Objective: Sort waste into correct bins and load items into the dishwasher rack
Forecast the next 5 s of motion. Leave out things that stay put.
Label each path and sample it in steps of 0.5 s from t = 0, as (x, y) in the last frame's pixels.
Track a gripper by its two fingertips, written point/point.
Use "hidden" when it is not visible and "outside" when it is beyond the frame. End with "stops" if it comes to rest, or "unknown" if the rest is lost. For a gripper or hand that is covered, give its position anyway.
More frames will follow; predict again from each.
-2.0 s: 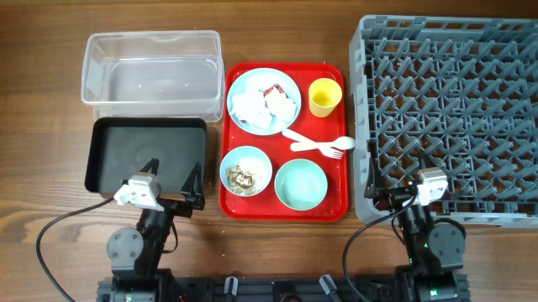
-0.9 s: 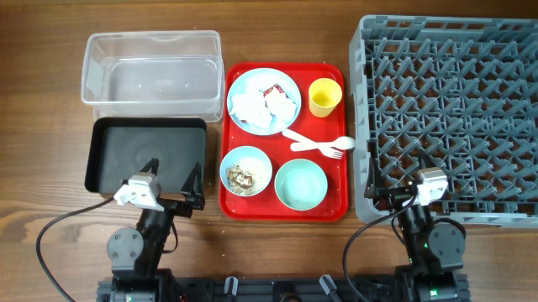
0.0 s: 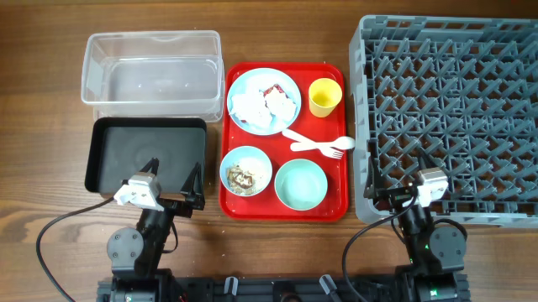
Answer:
crumpled white napkin: (261, 105) (261, 105) (261, 105) (261, 105) (261, 105) (261, 105) (261, 105) (261, 105) (222, 79) (185, 66) (167, 86)
red wrapper: (266, 100) (266, 100) (266, 100) (266, 100) hidden hidden hidden (270, 93) (225, 55) (192, 39) (199, 80)
robot's left gripper: (157, 159)/(198, 164) (156, 154)/(197, 161) (150, 127)/(197, 143) (212, 65)/(255, 81) (255, 86)/(291, 100) (252, 92)/(289, 95) (248, 105)/(284, 104) (265, 105)/(265, 105) (253, 69)/(254, 69) (175, 52)/(175, 52) (158, 79)/(194, 64)
robot's right gripper: (371, 157)/(416, 149) (366, 159)/(412, 147) (375, 141)/(428, 121) (369, 116)/(419, 96) (366, 122)/(414, 103) (363, 126)/(409, 111) (359, 123)/(403, 111) stops

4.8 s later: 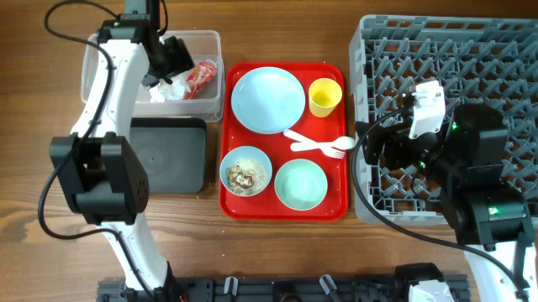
crumpled white napkin: (170, 87) (162, 85) (148, 83) (141, 83) stops
yellow cup: (324, 97) (324, 97) (324, 97) (324, 97) (324, 97) (324, 97) (324, 97) (323, 99) (307, 94) (294, 91) (299, 97)
robot's left gripper: (162, 78)/(189, 65) (157, 77)/(195, 65) (143, 67)/(182, 72) (176, 76)/(207, 79) (246, 65)/(276, 68) (291, 81)/(319, 83) (303, 92)/(318, 93) (310, 98)/(311, 98) (294, 102)/(294, 102) (279, 92)/(279, 92) (282, 95)/(282, 95)
robot's right gripper: (358, 124)/(401, 113) (358, 124)/(401, 113) (357, 125)/(401, 113) (357, 126)/(401, 115) (357, 128)/(400, 117) (357, 134)/(399, 124) (357, 136)/(399, 126) (357, 136)/(399, 126) (341, 136)/(378, 124) (314, 128)/(329, 109) (314, 116)/(326, 94)

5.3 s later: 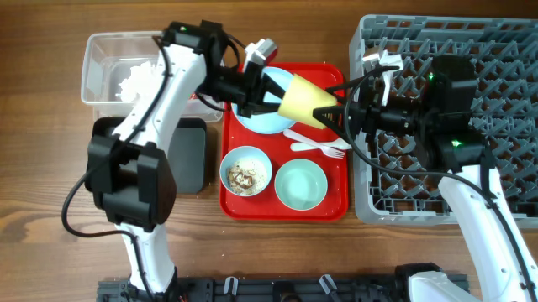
yellow cup: (306, 102) (312, 102) (325, 98) (338, 95) (363, 103) (402, 140) (412, 178) (396, 187) (389, 192) stops
robot's left gripper: (297, 104)/(297, 104) (301, 103)/(301, 103) (301, 101)/(301, 101) (303, 101)/(303, 101) (299, 107)/(299, 107) (287, 111)/(290, 111) (265, 97)/(272, 98) (263, 93)/(272, 94) (261, 93)/(274, 94) (257, 84)/(272, 85) (243, 109)/(261, 109)
robot's right gripper: (315, 112)/(325, 93) (315, 114)/(324, 96) (316, 113)/(322, 100) (323, 109)/(329, 97) (372, 106)/(387, 108) (408, 149)/(434, 160) (413, 175)/(441, 187) (388, 185)/(415, 195) (383, 182)/(417, 195) (388, 145)/(424, 157) (367, 117)/(400, 125)

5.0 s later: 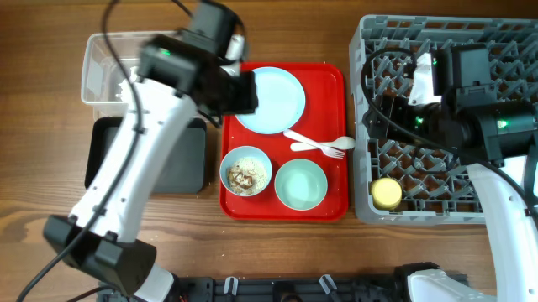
light blue bowl: (245, 171) (245, 171) (245, 171) (245, 170) (244, 166) (246, 167) (248, 164) (209, 151) (155, 143) (137, 144) (143, 135)
rice and food scraps: (245, 177) (245, 177) (245, 177) (245, 176) (244, 173) (247, 173) (249, 169) (205, 153) (148, 150) (129, 166) (138, 166)
robot's left gripper: (241, 107)/(259, 106) (265, 132)/(272, 132) (265, 151)/(276, 150) (264, 163)/(276, 162) (269, 163)/(270, 163) (272, 167)/(272, 167) (268, 157)/(268, 157) (220, 138)/(220, 138) (148, 127)/(148, 127) (129, 135)/(129, 135) (127, 126)/(127, 126)
robot's right gripper: (366, 118)/(399, 125) (372, 121)/(407, 130) (372, 124)/(408, 133) (372, 125)/(408, 134) (372, 125)/(408, 134) (372, 125)/(408, 134) (372, 124)/(409, 132) stops

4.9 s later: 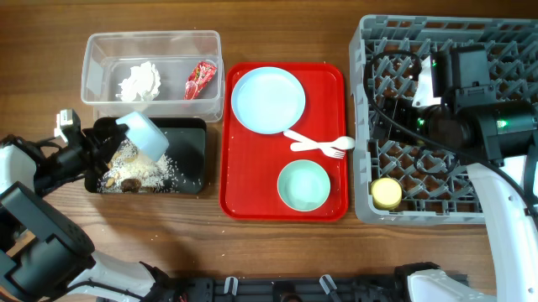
light blue bowl: (143, 136) (142, 130) (157, 127) (224, 128) (251, 147) (252, 154) (253, 160) stops
robot's left gripper: (127, 127)/(127, 127) (123, 121)/(123, 121) (139, 118)/(139, 118) (214, 118)/(214, 118) (256, 140)/(256, 140) (269, 163)/(269, 163) (261, 155)/(284, 160) (226, 131)/(257, 128) (163, 125)/(203, 108) (118, 131)/(154, 103) (117, 131)/(153, 103)
robot's right gripper: (371, 120)/(409, 129) (371, 120)/(410, 128) (367, 119)/(414, 128) (367, 119)/(414, 127) (367, 119)/(414, 127) (367, 119)/(414, 127) (366, 117)/(412, 126) (328, 101)/(364, 105) (273, 134)/(291, 132) (269, 150)/(285, 148) (271, 152)/(280, 150)

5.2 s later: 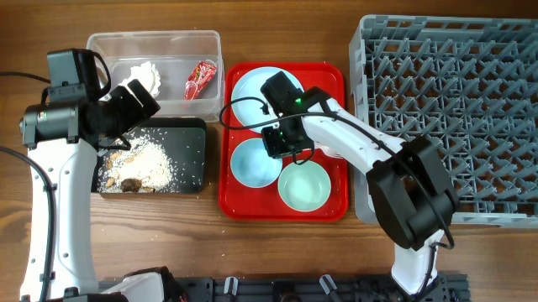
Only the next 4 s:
light blue bowl: (256, 163) (263, 137) hidden (412, 25) (403, 41) (392, 58) (383, 68) stops
robot's right gripper: (275, 152)/(277, 152) (290, 127)/(291, 127) (442, 26)/(443, 26) (431, 12)/(432, 12) (421, 36)/(422, 36) (379, 49)/(404, 33) (363, 37)/(399, 19) (310, 111)/(340, 103) (321, 169)/(339, 168)

